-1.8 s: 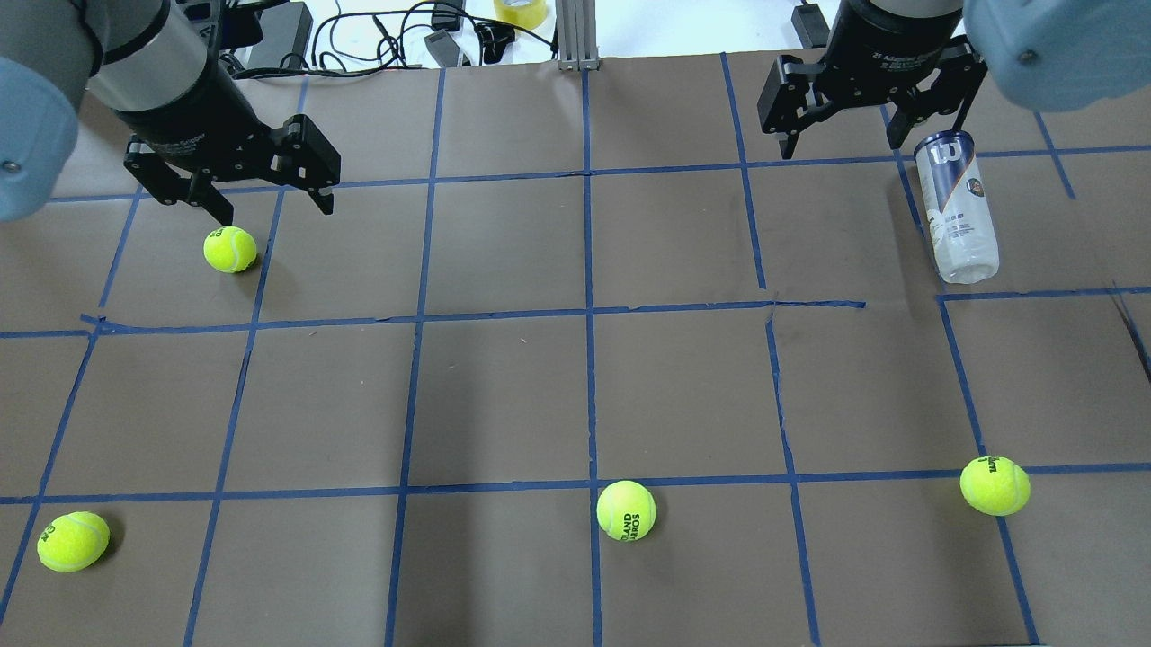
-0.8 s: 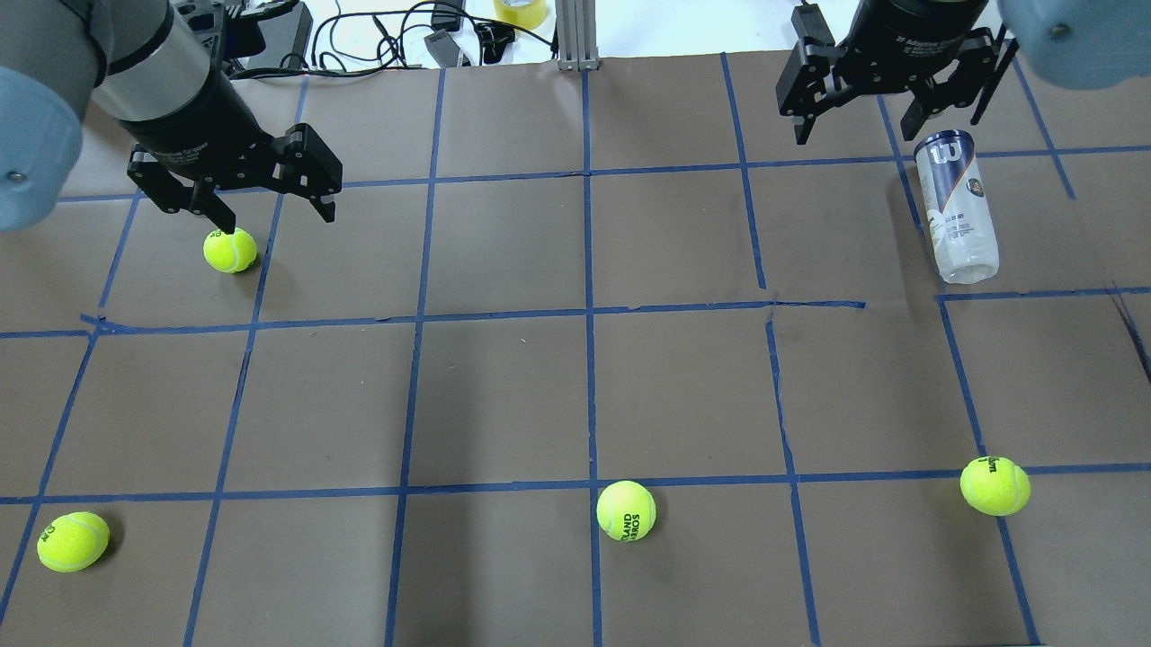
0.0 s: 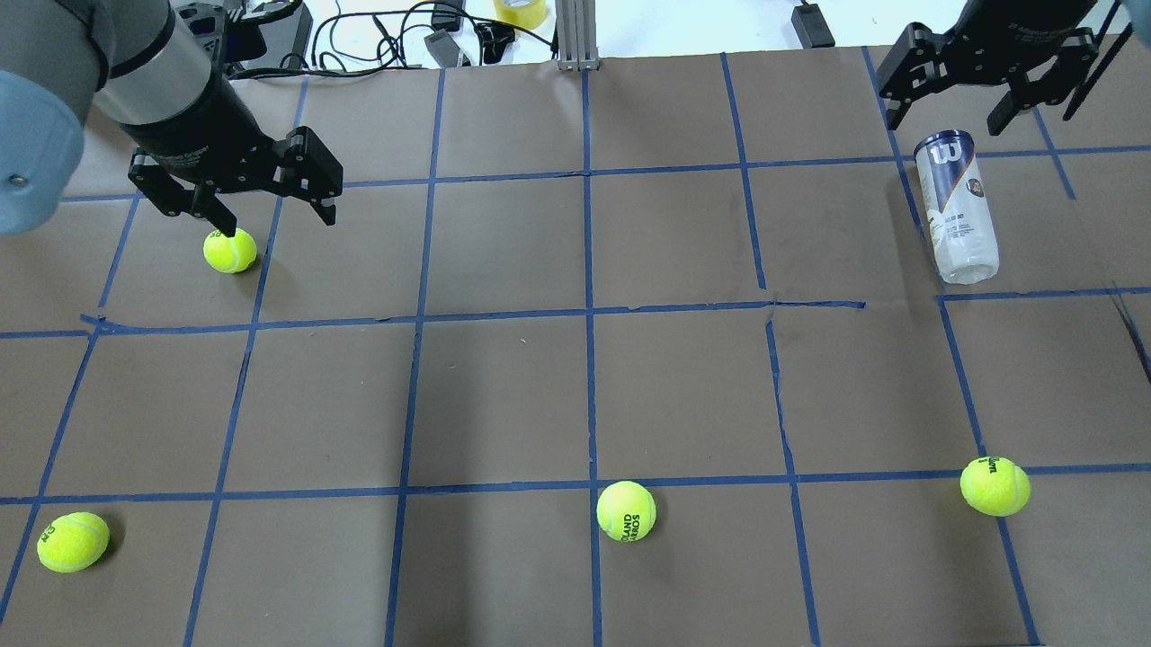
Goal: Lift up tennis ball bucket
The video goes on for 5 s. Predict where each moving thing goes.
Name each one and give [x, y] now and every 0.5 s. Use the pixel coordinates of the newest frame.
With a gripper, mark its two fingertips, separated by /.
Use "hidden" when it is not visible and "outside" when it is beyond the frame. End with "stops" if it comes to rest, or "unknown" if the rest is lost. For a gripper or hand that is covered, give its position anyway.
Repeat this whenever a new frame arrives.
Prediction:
white and blue tennis ball can: [957, 207] [957, 207] [957, 207] [957, 207] [957, 207] [957, 207] [954, 207] [953, 205] [953, 190] [877, 167] [761, 170]
robot's left gripper: [238, 229]/[329, 218] [238, 229]/[329, 218] [238, 229]/[329, 218] [238, 229]/[329, 218] [237, 229]/[328, 217] [226, 227]/[316, 214] [201, 220]/[293, 207] [134, 211]/[229, 200] [104, 205]/[201, 195] [102, 205]/[199, 195] [88, 207]/[184, 197]
robot's right gripper: [893, 121]/[987, 126] [932, 130]/[1012, 132] [928, 159]/[998, 158] [921, 177]/[986, 175] [918, 196]/[981, 195] [914, 206]/[976, 206] [914, 211]/[971, 211] [918, 210]/[969, 210] [923, 200]/[966, 200] [854, 170]/[895, 161] [714, 178]/[747, 154]

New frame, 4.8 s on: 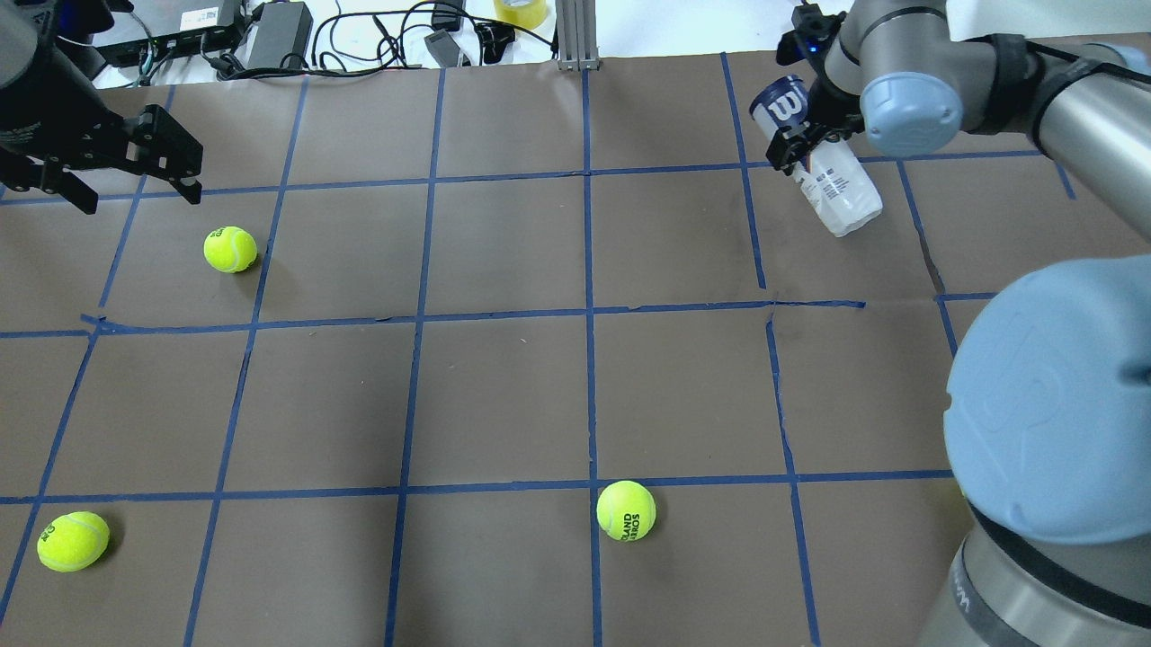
white and blue tennis ball can: [817, 156] [705, 184] [593, 212] [525, 238] [502, 261] [479, 285] [481, 295] stops
robot's left gripper: [97, 206]/[194, 196] [84, 208]/[180, 198] [84, 212]/[181, 201] [86, 215]/[182, 204] [87, 216]/[182, 205] [87, 216]/[183, 205] [88, 218]/[184, 207] [89, 220]/[184, 209] [90, 221]/[185, 210] [105, 227]/[197, 214] [159, 236]/[240, 217]
robot's right gripper: [786, 171]/[823, 155] [643, 187]/[673, 156] [548, 226]/[568, 188] [496, 280]/[504, 237] [470, 311]/[473, 264] [472, 314]/[474, 266] [475, 318]/[477, 268] [477, 324]/[480, 266] [478, 317]/[484, 257] [519, 274]/[536, 213] [622, 221]/[656, 160]

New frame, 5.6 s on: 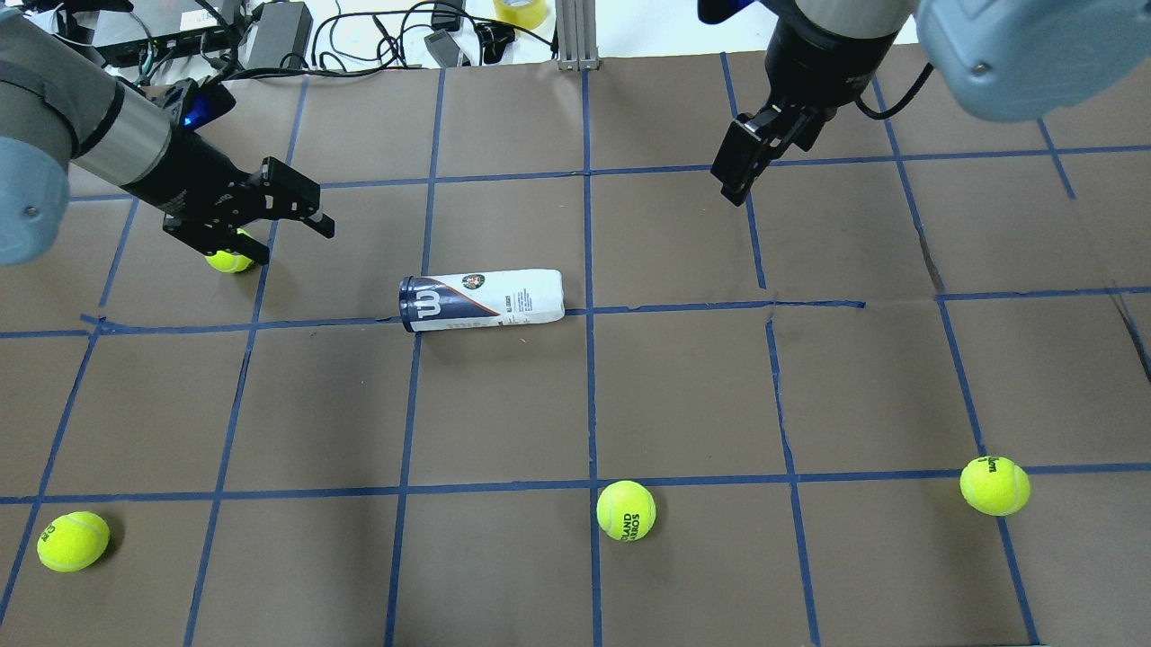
white and blue tennis ball can: [482, 300] [482, 300] [482, 300] [482, 300] [482, 300] [486, 293] [465, 266] [443, 238] [432, 213] [429, 197] [426, 196]
robot's left gripper: [270, 257]/[330, 231] [334, 269]/[381, 242] [360, 287]/[403, 262] [390, 297]/[429, 272] [408, 311]/[443, 290] [421, 293]/[431, 287] [416, 250]/[425, 244] [420, 195]/[420, 195] [424, 170]/[424, 170] [441, 168]/[441, 168] [425, 177]/[470, 177]
robot's right gripper: [732, 196]/[795, 147] [780, 162]/[877, 133] [830, 173]/[941, 160] [835, 175]/[949, 167] [826, 173]/[939, 166] [821, 154]/[932, 148] stops

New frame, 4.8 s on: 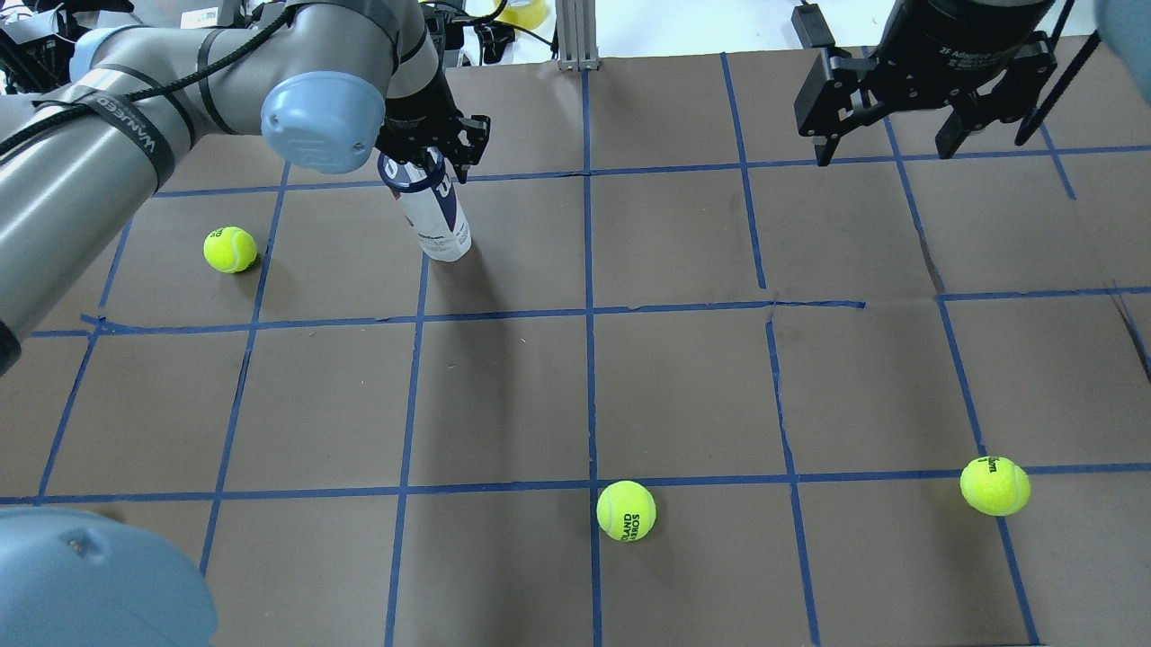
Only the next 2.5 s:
robot's left gripper: [439, 176]/[455, 176] [412, 173]/[481, 171] [385, 158]/[465, 156] [297, 141]/[383, 135] [216, 153]/[308, 148] [208, 180]/[302, 175]

